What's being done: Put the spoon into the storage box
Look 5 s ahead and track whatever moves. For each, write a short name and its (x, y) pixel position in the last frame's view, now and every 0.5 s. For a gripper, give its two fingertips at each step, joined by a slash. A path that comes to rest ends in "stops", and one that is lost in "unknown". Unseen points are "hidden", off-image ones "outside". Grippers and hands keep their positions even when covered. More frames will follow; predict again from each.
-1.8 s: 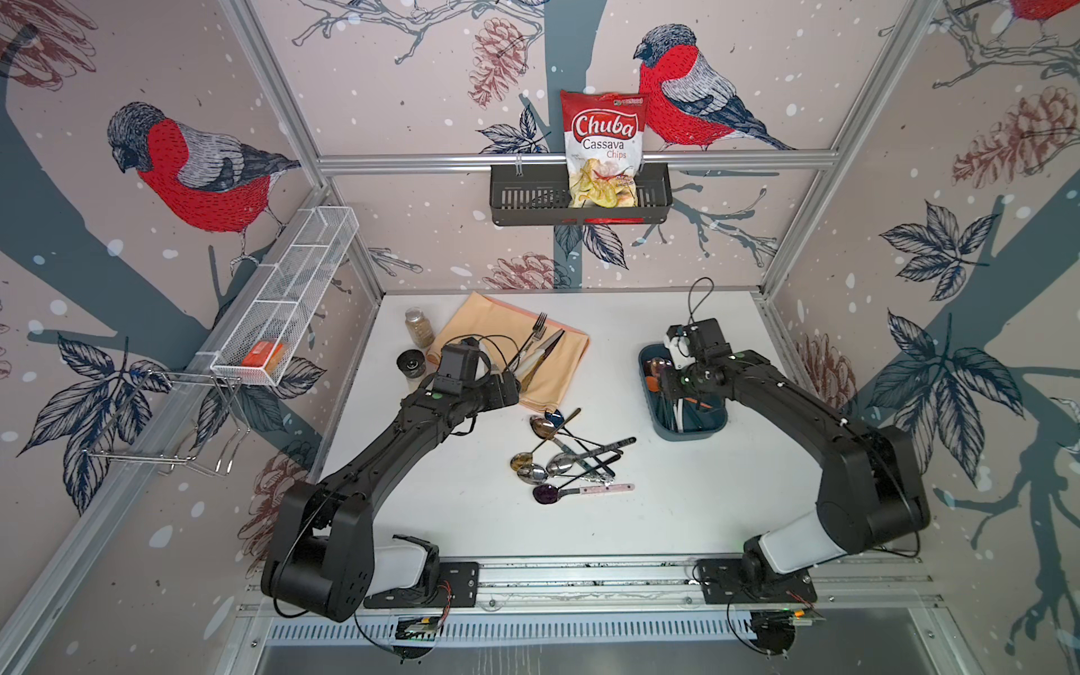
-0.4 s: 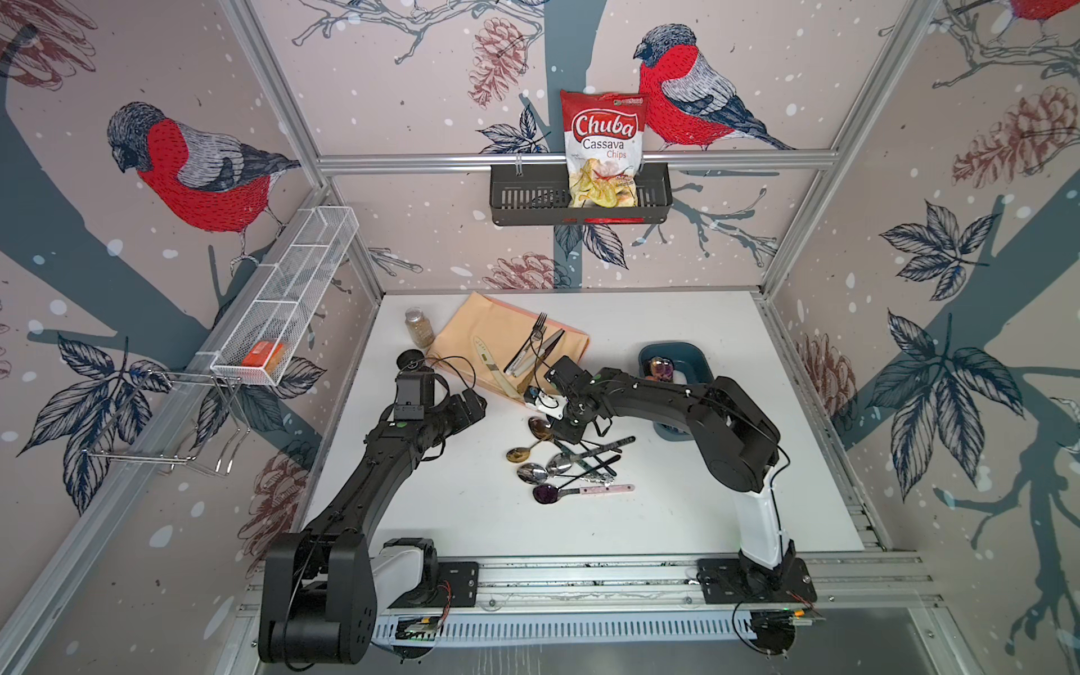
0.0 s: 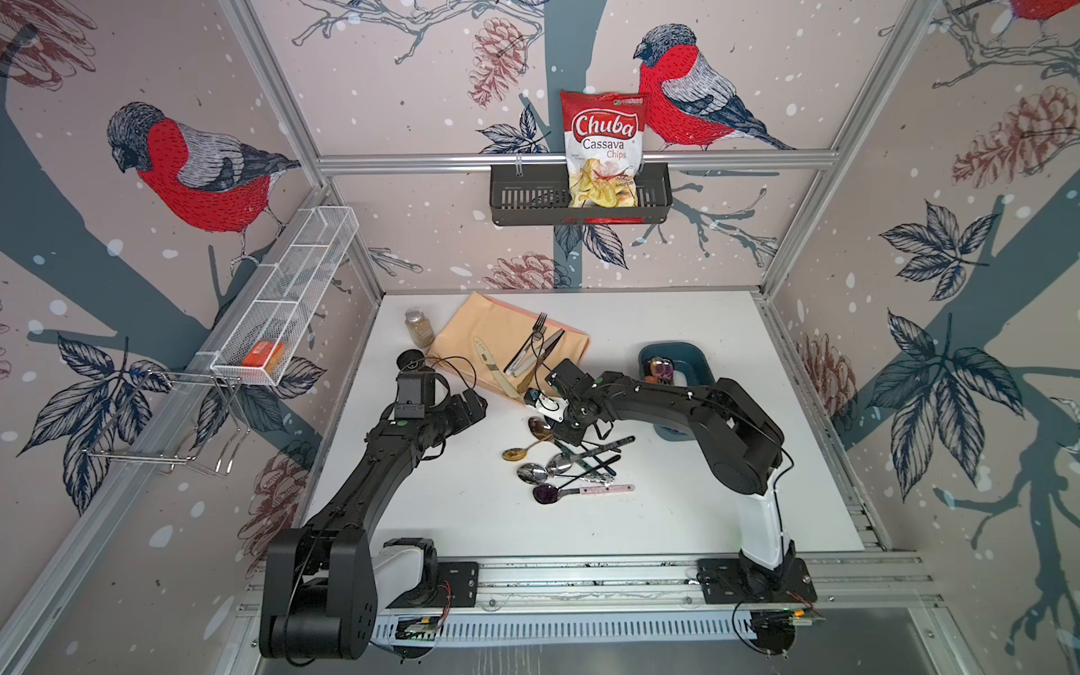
gold spoon: (547, 439) (545, 440) (547, 440) (548, 438) (550, 432) (552, 425) (572, 410) (628, 386) (673, 368) (672, 380) (672, 388)
robot's left gripper: (454, 422)/(485, 403) (454, 423)/(485, 403) (453, 423)/(485, 404) (453, 424)/(485, 404) (454, 424)/(485, 405) (453, 419)/(485, 401) (455, 414)/(487, 397) (476, 398)/(510, 386) (492, 391)/(527, 382) stops
robot's right gripper: (557, 438)/(563, 424) (560, 440)/(564, 430) (563, 442)/(565, 436) (565, 441)/(567, 436) (565, 437)/(566, 435) (561, 431)/(561, 430) (565, 411)/(566, 410) (615, 385)/(616, 384) (674, 383)/(676, 383) (683, 398)/(684, 398) (675, 400)/(680, 398)

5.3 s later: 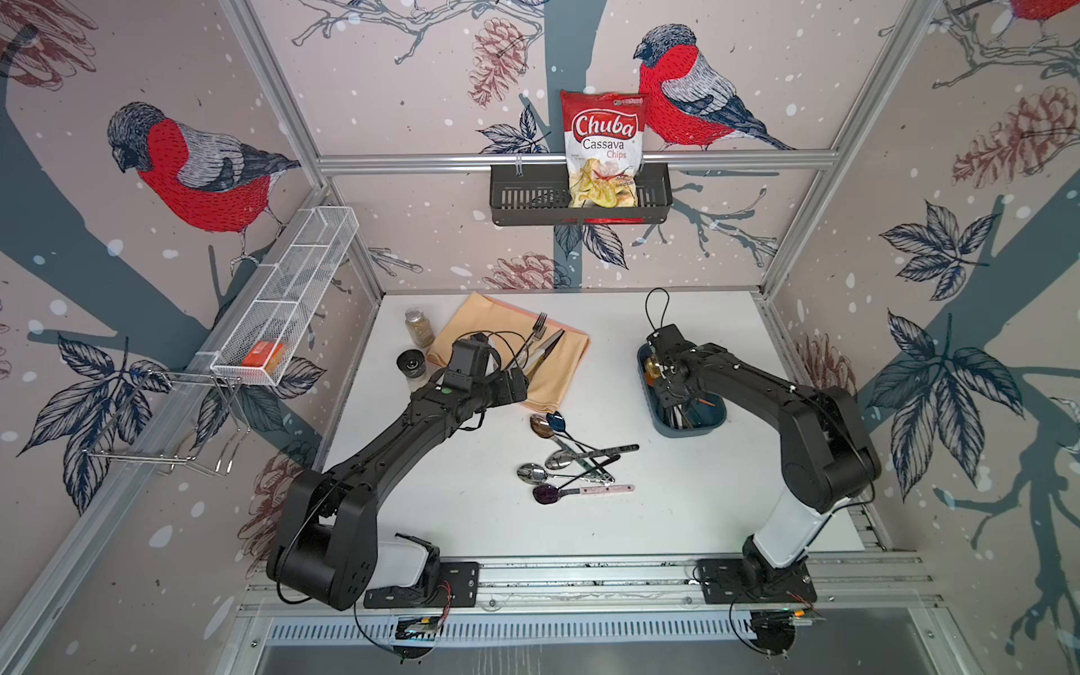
copper spoon: (569, 445) (569, 445) (569, 445) (569, 445) (569, 444) (570, 442) (572, 438) (576, 431) (600, 421) (639, 407) (677, 394)
robot's left gripper: (491, 390)/(527, 382) (460, 410)/(494, 395) (449, 429)/(480, 409) (449, 432)/(480, 411) (449, 434)/(480, 413) (449, 433)/(481, 412) (449, 433)/(481, 412) (451, 430)/(482, 410) (457, 418)/(489, 401) (481, 402)/(516, 391) (497, 394)/(532, 386)
robot's right gripper: (672, 395)/(684, 391) (622, 380)/(636, 371) (573, 432)/(581, 421) (576, 449)/(582, 439) (577, 444)/(579, 440) (578, 440)/(579, 438) (578, 437)/(579, 435) (575, 429)/(576, 428) (579, 411)/(579, 410) (630, 382)/(631, 382) (688, 383)/(690, 383)

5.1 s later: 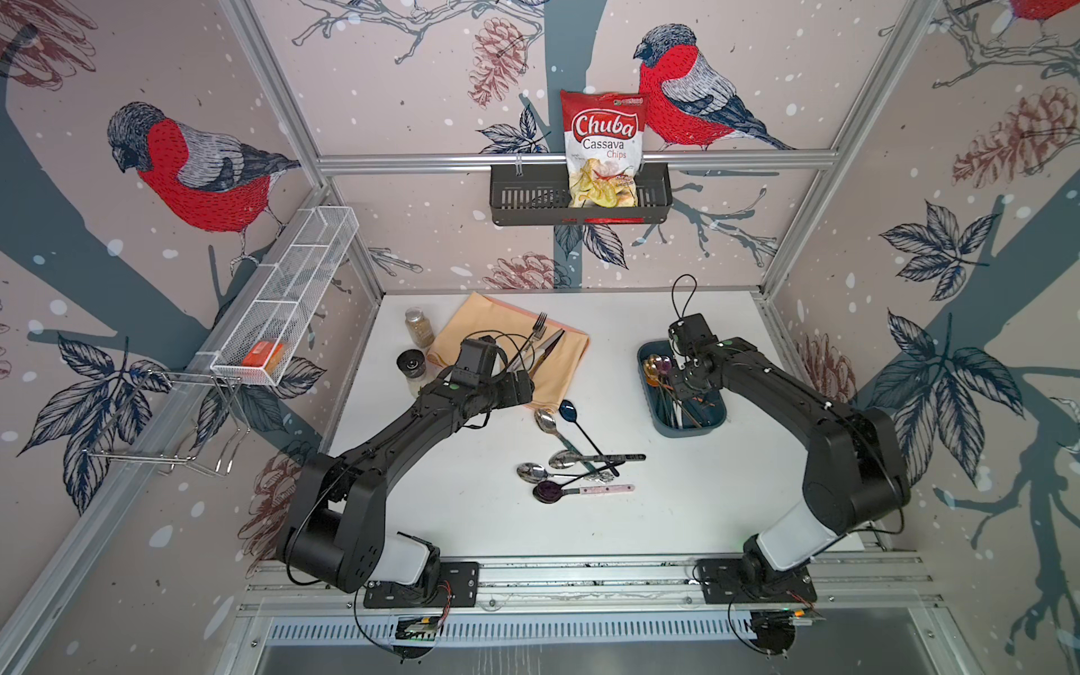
dark blue spoon: (589, 439) (589, 439) (589, 439) (589, 439) (589, 439) (589, 439) (589, 439) (589, 439) (589, 439) (601, 435) (610, 422)
robot's left gripper: (498, 394)/(533, 386) (498, 395)/(534, 388) (497, 396)/(532, 389) (474, 403)/(510, 391) (450, 430)/(481, 409) (449, 443)/(480, 421) (451, 442)/(481, 420) (451, 442)/(481, 420) (451, 442)/(481, 420) (452, 434)/(483, 414) (462, 427)/(495, 410)
robot's right gripper: (689, 385)/(691, 385) (685, 394)/(686, 393) (680, 394)/(689, 391) (663, 368)/(678, 362) (593, 402)/(605, 395) (576, 431)/(587, 422) (576, 430)/(586, 423) (572, 431)/(578, 426) (573, 430)/(575, 429) (591, 427)/(592, 426) (593, 401)/(595, 400)

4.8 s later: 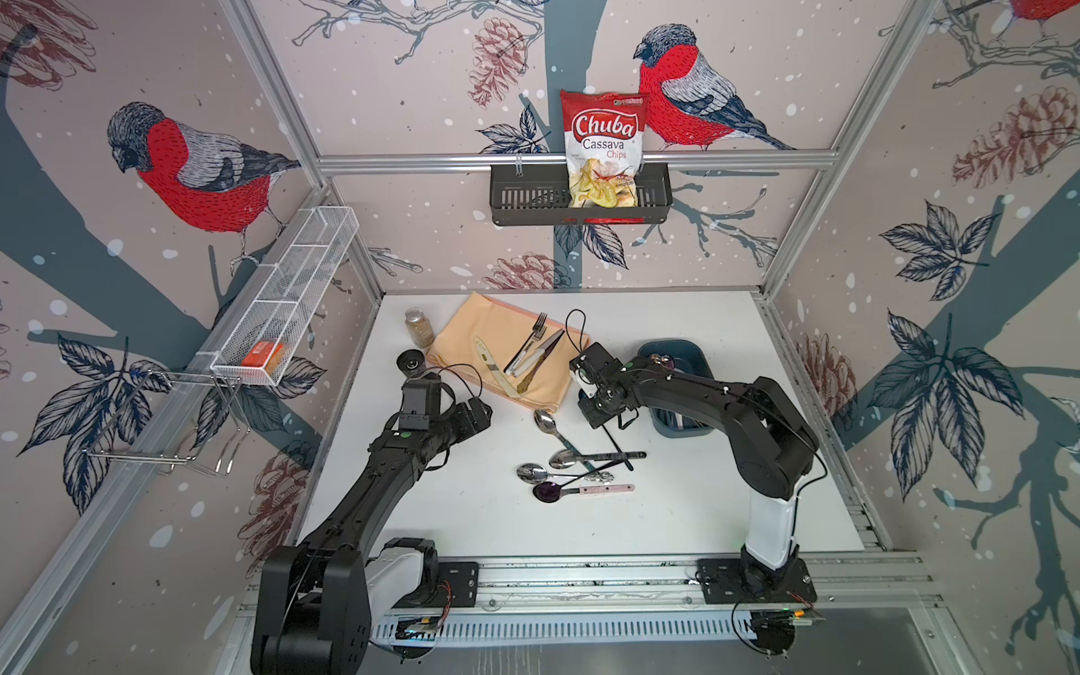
dark blue spoon: (607, 432) (612, 412) (611, 408) (611, 408) (611, 408) (612, 405) (613, 400) (658, 378) (671, 384) (683, 390) (683, 393)
robot's left gripper: (458, 428)/(490, 411) (461, 423)/(495, 407) (462, 421)/(496, 406) (463, 421)/(496, 406) (461, 421)/(495, 406) (461, 422)/(495, 407) (464, 413)/(498, 400) (499, 398)/(535, 393) (531, 395)/(566, 398) (533, 396)/(568, 400) (514, 399)/(549, 396)
robot's right gripper: (593, 412)/(594, 412) (593, 384)/(594, 383) (593, 388)/(601, 384) (600, 398)/(610, 393) (600, 399)/(606, 396) (600, 398)/(602, 398) (601, 386)/(602, 385) (634, 366)/(635, 365) (673, 374)/(674, 374) (669, 383)/(672, 383) (661, 368)/(673, 366)

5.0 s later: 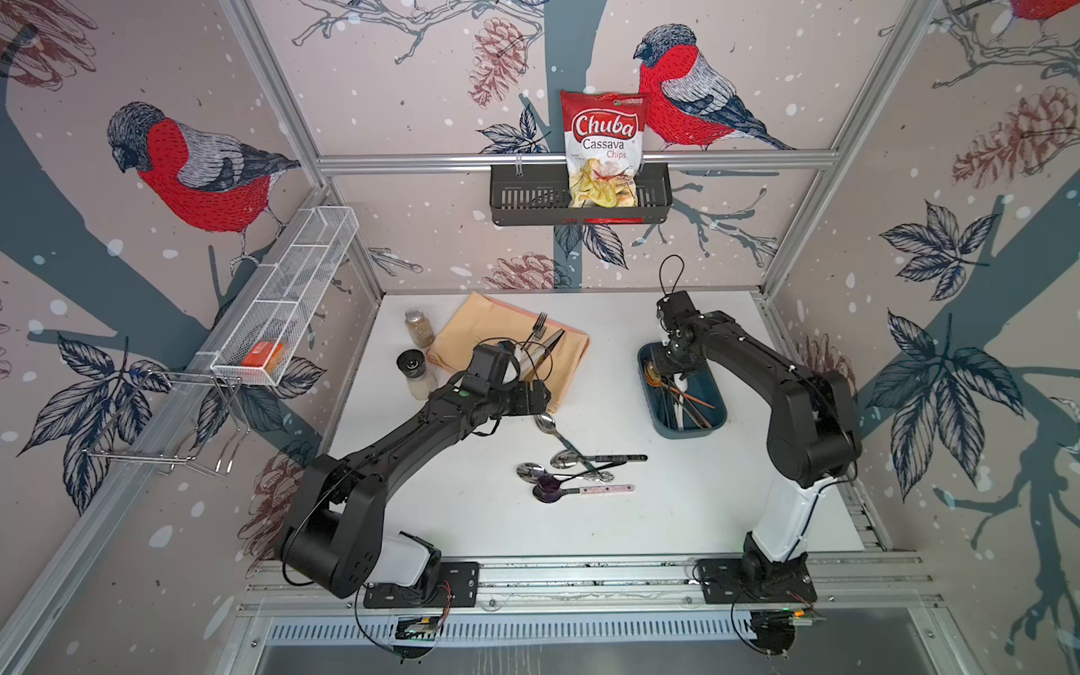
silver spoon with green handle: (569, 445) (569, 445) (569, 445) (569, 445) (570, 444) (570, 443) (566, 432) (559, 412) (571, 386) (629, 377) (675, 394)
robot's left gripper: (514, 399)/(549, 396) (463, 427)/(496, 410) (457, 445)/(488, 424) (457, 449)/(487, 427) (457, 449)/(487, 428) (456, 449)/(487, 428) (457, 443)/(488, 423) (456, 441)/(488, 421) (461, 420)/(493, 404) (498, 399)/(533, 392) (512, 397)/(547, 395)
robot's right gripper: (661, 368)/(673, 366) (590, 397)/(602, 388) (562, 438)/(575, 428) (559, 449)/(572, 438) (564, 446)/(572, 440) (567, 444)/(570, 441) (559, 429)/(563, 426) (551, 408)/(554, 405) (553, 377)/(557, 374) (629, 357)/(634, 355) (667, 370)/(672, 370)

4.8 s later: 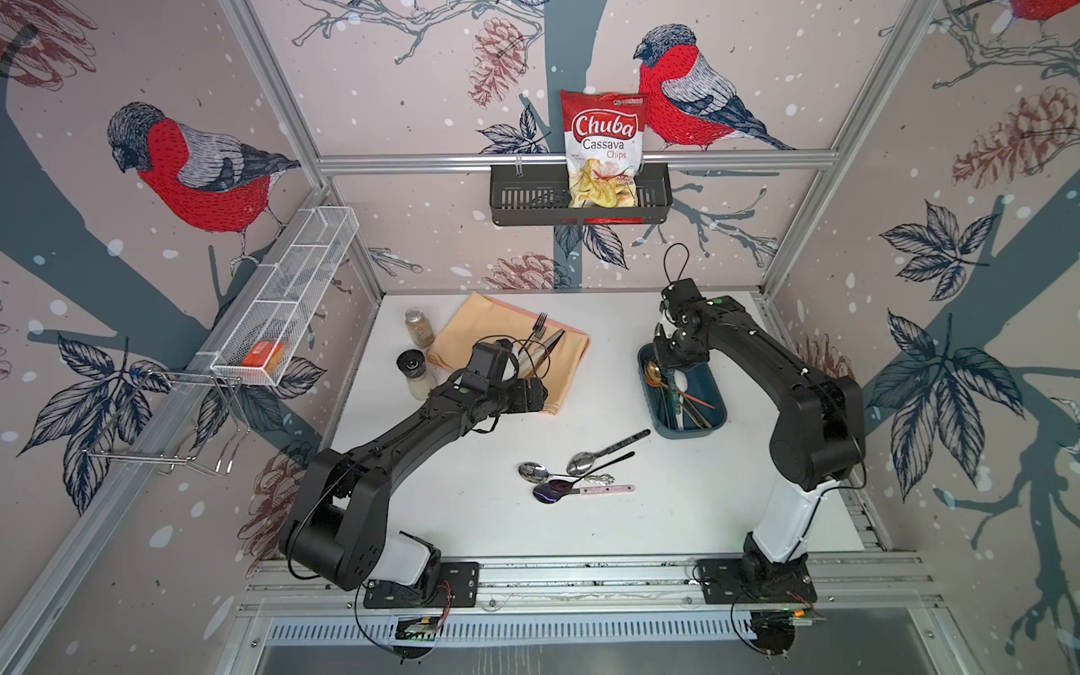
silver spoon with black handle: (607, 449) (607, 449) (607, 449) (607, 449) (607, 449) (607, 448) (607, 447) (606, 444) (603, 438) (604, 439) (603, 422)
robot's left gripper: (511, 396)/(546, 393) (514, 399)/(549, 397) (513, 402)/(548, 400) (513, 404)/(548, 403) (486, 424)/(520, 414) (471, 447)/(500, 428) (470, 445)/(500, 425) (470, 446)/(500, 426) (470, 444)/(500, 424) (470, 439)/(500, 420) (470, 425)/(501, 409)
robot's right gripper: (664, 364)/(669, 363) (665, 382)/(670, 382) (662, 390)/(667, 390) (661, 378)/(674, 377) (612, 420)/(625, 405) (607, 457)/(619, 437) (609, 454)/(621, 435) (605, 448)/(616, 431) (602, 444)/(609, 435) (603, 443)/(606, 439) (601, 425)/(604, 421)

